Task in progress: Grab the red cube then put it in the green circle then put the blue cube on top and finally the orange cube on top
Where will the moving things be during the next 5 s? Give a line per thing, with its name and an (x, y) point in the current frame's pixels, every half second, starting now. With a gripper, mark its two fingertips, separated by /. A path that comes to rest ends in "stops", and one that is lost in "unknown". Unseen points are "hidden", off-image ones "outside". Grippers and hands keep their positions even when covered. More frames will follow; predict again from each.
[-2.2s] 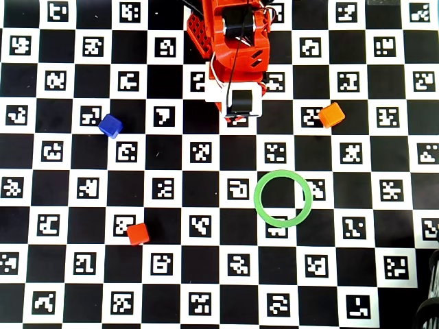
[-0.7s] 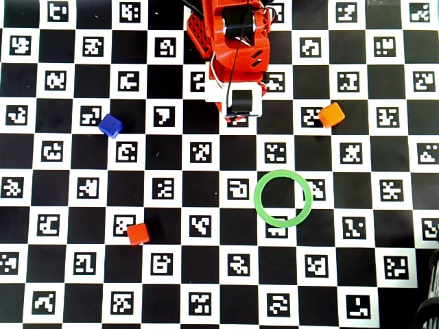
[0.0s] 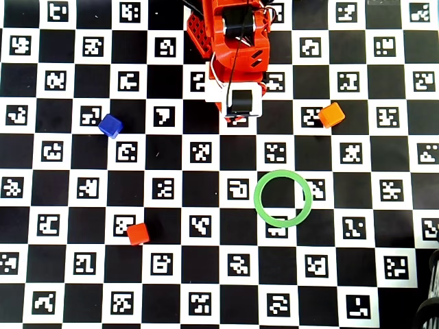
red robot gripper: (233, 119)/(229, 118) (234, 119)/(230, 118) (236, 119)/(232, 117) (227, 147)/(220, 137) (181, 211)/(181, 181) (152, 249)/(154, 208) (141, 262)/(144, 218) (138, 265)/(141, 220) (134, 268)/(138, 223) (135, 270)/(137, 224) (139, 271)/(136, 224)

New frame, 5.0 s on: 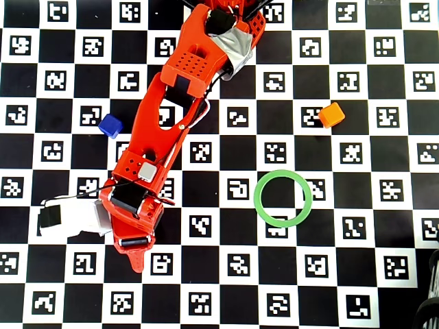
red robot gripper: (139, 271)/(136, 224) (140, 267)/(136, 224) (141, 260)/(136, 224) (150, 237)/(148, 210) (163, 214)/(163, 192) (223, 212)/(223, 190) (282, 210)/(283, 188) (300, 210)/(301, 189) (291, 211)/(292, 190) (289, 212)/(289, 190) (287, 210)/(288, 189)

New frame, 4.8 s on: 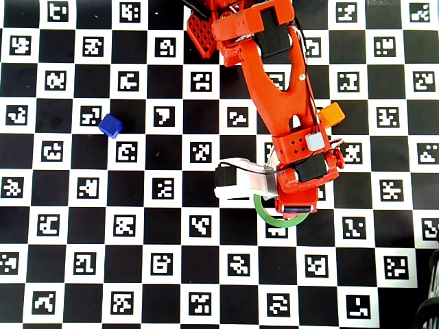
red robot gripper: (287, 212)/(288, 191) (286, 208)/(287, 188) (287, 215)/(285, 184) (257, 211)/(257, 177) (180, 205)/(182, 164) (92, 168)/(100, 123) (101, 162)/(107, 118) (106, 156)/(110, 114) (106, 156)/(111, 114) (93, 158)/(114, 116) (89, 155)/(116, 117)

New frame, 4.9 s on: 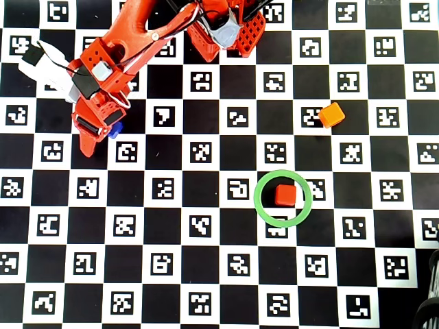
red robot gripper: (89, 156)/(116, 117) (89, 151)/(118, 117) (108, 132)/(121, 117) (147, 159)/(156, 142) (247, 180)/(249, 160) (285, 185)/(286, 165) (292, 195)/(294, 174) (298, 206)/(299, 184) (292, 204)/(293, 183) (292, 204)/(293, 183) (287, 204)/(289, 181)

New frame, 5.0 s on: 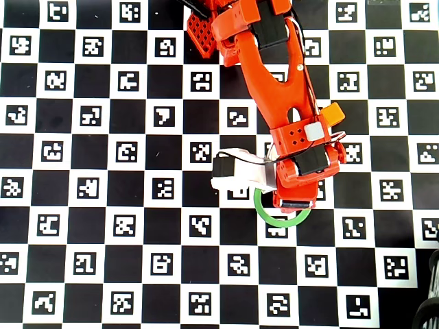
red robot gripper: (287, 204)/(289, 181) (285, 219)/(288, 179) (296, 199)/(299, 154) (334, 160)/(330, 116) (341, 149)/(336, 106) (338, 148)/(334, 104) (334, 149)/(330, 105) (338, 149)/(328, 105) (342, 145)/(326, 105) (337, 133)/(324, 104) (332, 122)/(322, 104)

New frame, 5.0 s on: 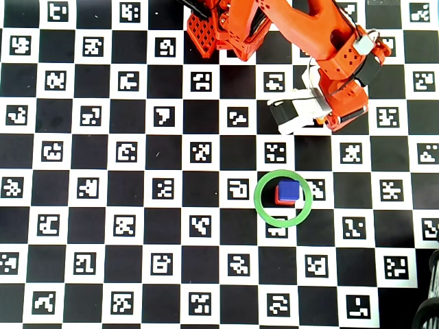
red robot gripper: (332, 122)/(322, 104) (323, 144)/(317, 124) (313, 165)/(312, 145) (305, 184)/(308, 163) (299, 193)/(303, 172) (298, 197)/(302, 177) (292, 197)/(296, 176) (290, 197)/(294, 176) (286, 213)/(294, 175) (286, 221)/(296, 172) (252, 189)/(254, 162)

